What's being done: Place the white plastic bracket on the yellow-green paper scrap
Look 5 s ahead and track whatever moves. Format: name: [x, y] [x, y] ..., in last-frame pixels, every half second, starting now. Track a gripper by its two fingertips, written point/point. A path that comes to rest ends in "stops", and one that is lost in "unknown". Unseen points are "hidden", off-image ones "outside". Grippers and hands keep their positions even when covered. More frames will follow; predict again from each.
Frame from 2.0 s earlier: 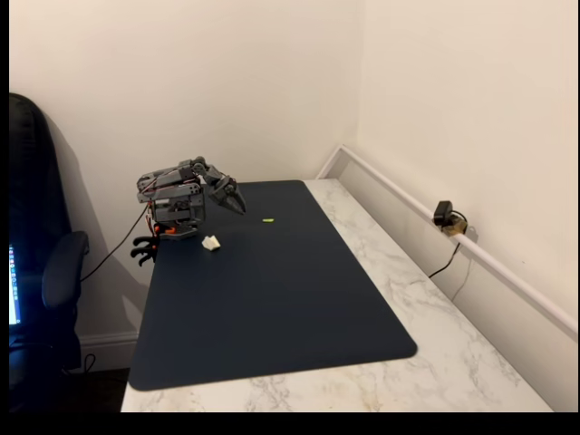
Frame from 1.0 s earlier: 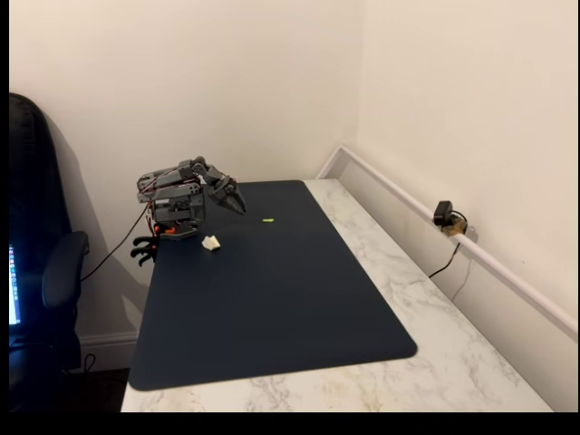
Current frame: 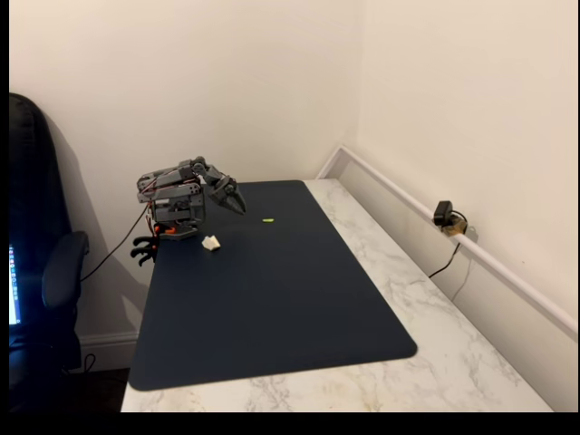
grey robot gripper: [243, 215]/[246, 212] [247, 206]/[250, 203] [247, 196]/[250, 194] [238, 199]/[242, 197] [232, 201]/[236, 199] [218, 212]/[227, 209] [214, 226]/[229, 220] [209, 233]/[229, 224] [204, 237]/[225, 225] [204, 239]/[223, 228] [203, 242]/[222, 231]

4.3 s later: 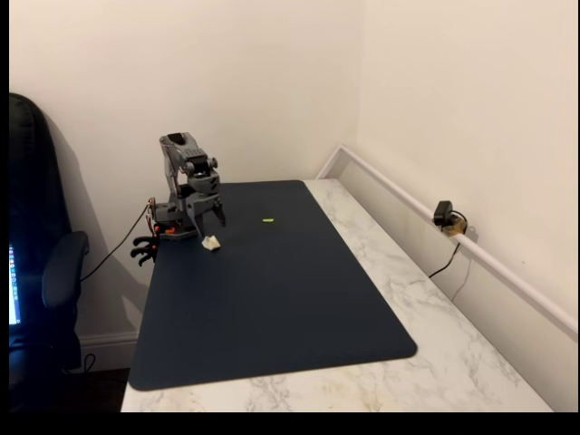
white plastic bracket: [211, 243] [211, 243] [211, 243] [211, 243] [212, 243] [221, 235] [229, 227] [254, 212] [262, 205] [264, 210] [266, 214]
grey robot gripper: [204, 237]/[224, 227] [203, 240]/[223, 230] [203, 243]/[222, 233] [202, 246]/[221, 236] [204, 248]/[221, 239] [213, 240]/[229, 233] [222, 232]/[237, 227] [248, 218]/[260, 212] [256, 211]/[266, 205] [259, 216]/[268, 210] [261, 220]/[270, 214]

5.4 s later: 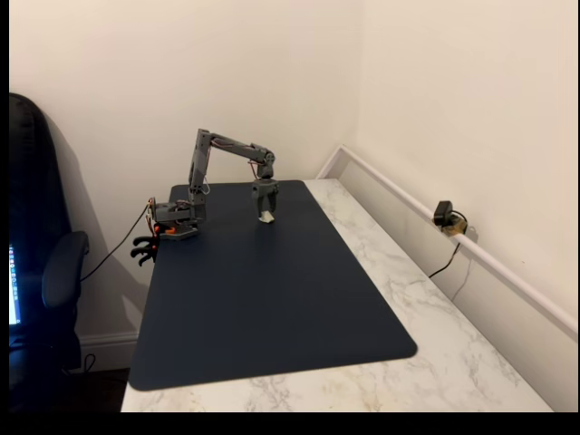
grey robot gripper: [260, 220]/[272, 212] [259, 214]/[267, 208] [258, 208]/[263, 204] [256, 202]/[258, 199] [251, 209]/[252, 206] [245, 213]/[247, 210] stops

